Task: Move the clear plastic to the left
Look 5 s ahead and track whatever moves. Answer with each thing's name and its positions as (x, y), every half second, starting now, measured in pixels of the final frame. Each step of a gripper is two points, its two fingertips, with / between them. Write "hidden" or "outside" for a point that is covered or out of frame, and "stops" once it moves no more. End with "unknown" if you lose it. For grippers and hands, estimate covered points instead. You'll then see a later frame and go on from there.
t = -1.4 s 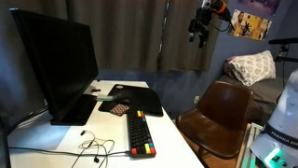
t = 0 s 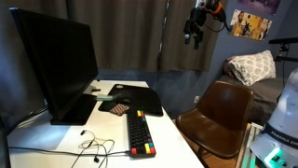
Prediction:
clear plastic bag with green zip: (106, 98) (106, 98) (106, 98) (106, 98) (106, 98) (106, 98) (106, 98) (106, 98) (106, 98) (104, 98) (106, 106)
gripper: (196, 50)/(187, 45) (172, 58)/(164, 56) (158, 63)/(150, 61) (151, 71)/(142, 68) (149, 73)/(140, 71) (138, 89)/(127, 86) (130, 92)/(119, 86) (124, 95)/(116, 90) (120, 95)/(117, 93) (117, 95)/(117, 95) (113, 93)/(113, 93)

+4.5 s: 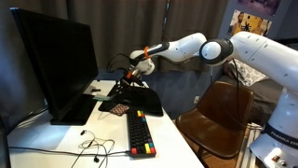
clear plastic bag with green zip: (103, 98) (106, 105) (116, 110) (116, 110) (95, 122) (76, 135) (67, 141) (58, 153) (54, 160) (60, 158) (66, 156)
gripper: (117, 95)/(117, 95) (113, 93)/(113, 93) (115, 96)/(115, 96) (116, 96)/(115, 96) (100, 105)/(100, 105) (73, 111)/(72, 111) (69, 117)/(69, 117) (54, 132)/(54, 131) (55, 145)/(48, 140) (84, 121)/(69, 115) (111, 98)/(98, 94)

